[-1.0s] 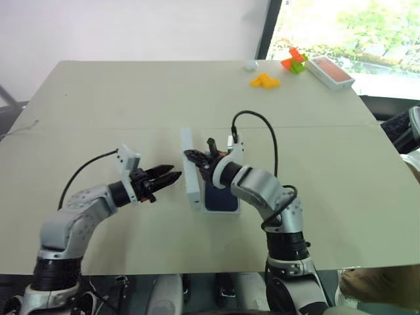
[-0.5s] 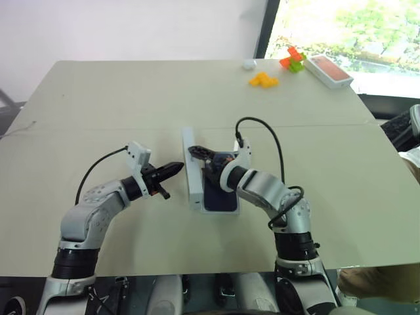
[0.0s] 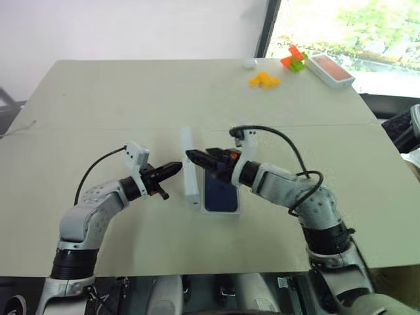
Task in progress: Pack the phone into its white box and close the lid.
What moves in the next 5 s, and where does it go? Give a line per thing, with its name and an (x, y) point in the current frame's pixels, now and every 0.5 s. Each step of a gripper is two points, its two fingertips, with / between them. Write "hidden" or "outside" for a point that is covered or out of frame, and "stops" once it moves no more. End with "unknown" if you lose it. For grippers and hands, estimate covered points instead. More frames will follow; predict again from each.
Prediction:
white box lid with blue phone picture: (190, 168) (187, 169) (205, 168) (206, 176) (206, 176) (206, 176) (213, 177) (232, 178) (226, 178) (229, 179) (232, 179)
white box base holding blue phone: (223, 183) (223, 183) (223, 183) (223, 183) (223, 183) (223, 183) (223, 183) (232, 184) stops
left gripper: (182, 164)/(181, 163) (180, 166)/(178, 165) (197, 166)/(195, 165) (209, 169)/(207, 168) (197, 167)/(195, 166) (187, 169)/(185, 169) (199, 177)/(197, 176) (214, 181)/(212, 180) (207, 183)/(205, 182) (210, 184)/(208, 182) (212, 184)/(210, 183)
right gripper: (186, 152)/(205, 150) (237, 180)/(241, 146) (243, 175)/(249, 142) (245, 165)/(253, 133) (240, 167)/(244, 149) (233, 171)/(234, 169) (234, 171)/(235, 170) (249, 174)/(250, 173) (248, 177)/(249, 176) (250, 181)/(251, 180) (252, 186)/(253, 184)

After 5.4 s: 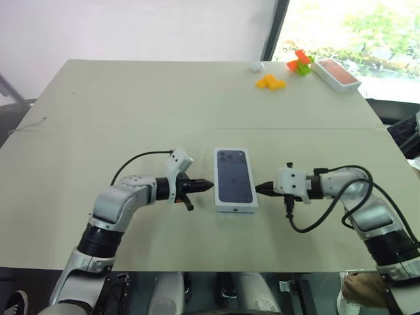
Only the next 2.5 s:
left gripper: (214, 184)/(212, 184) (212, 184)/(210, 183) (210, 183)/(208, 182) (219, 186)/(217, 185) (222, 167)/(221, 166) (216, 157)/(214, 157)
right gripper: (254, 189)/(255, 188) (256, 188)/(257, 186) (257, 185)/(259, 184) (244, 191)/(245, 190) (233, 169)/(233, 167) (235, 156)/(236, 155)

